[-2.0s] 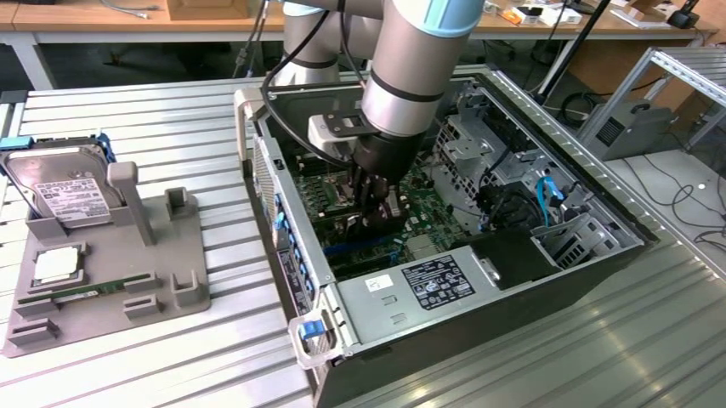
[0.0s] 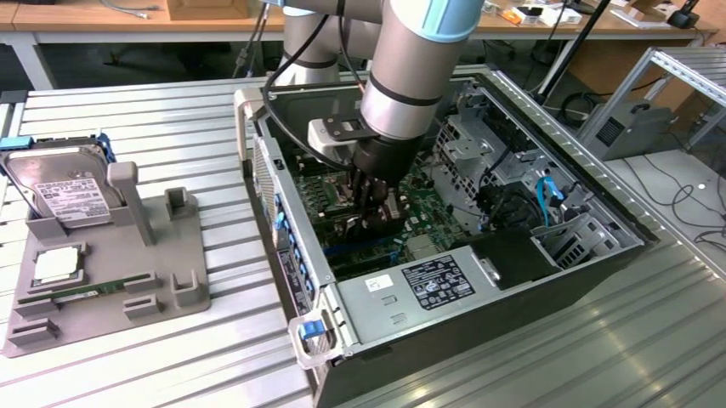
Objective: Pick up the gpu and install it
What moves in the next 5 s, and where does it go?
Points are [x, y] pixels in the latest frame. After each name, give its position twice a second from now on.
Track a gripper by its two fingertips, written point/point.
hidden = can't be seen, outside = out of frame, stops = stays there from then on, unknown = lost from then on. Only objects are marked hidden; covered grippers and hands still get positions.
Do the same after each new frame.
black robot gripper: [361, 230]/[360, 224] [361, 230]/[360, 224] [361, 230]/[360, 224] [361, 232]/[359, 223] [362, 235]/[358, 221] [361, 221]/[357, 208] [357, 202]/[354, 188] [371, 198]/[368, 187] [377, 198]/[374, 189] [369, 202]/[368, 196] [362, 208]/[361, 203]

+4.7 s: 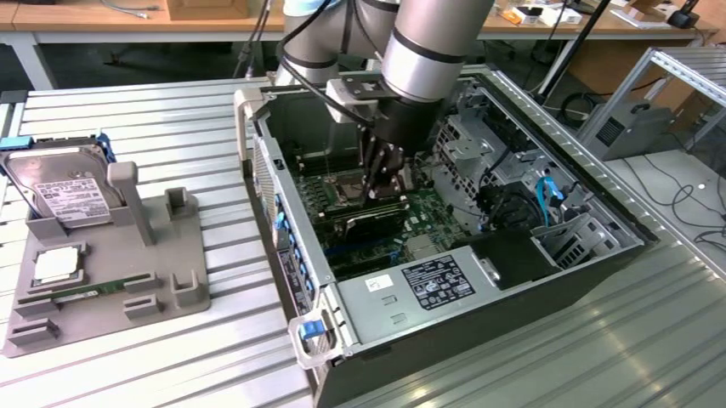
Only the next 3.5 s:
black robot gripper: [366, 204]/[365, 199] [360, 211]/[358, 206] [353, 217]/[352, 213] [346, 224]/[345, 219] [339, 230]/[338, 226] [341, 226]/[340, 221] [343, 222]/[342, 217] [345, 219]/[344, 214]

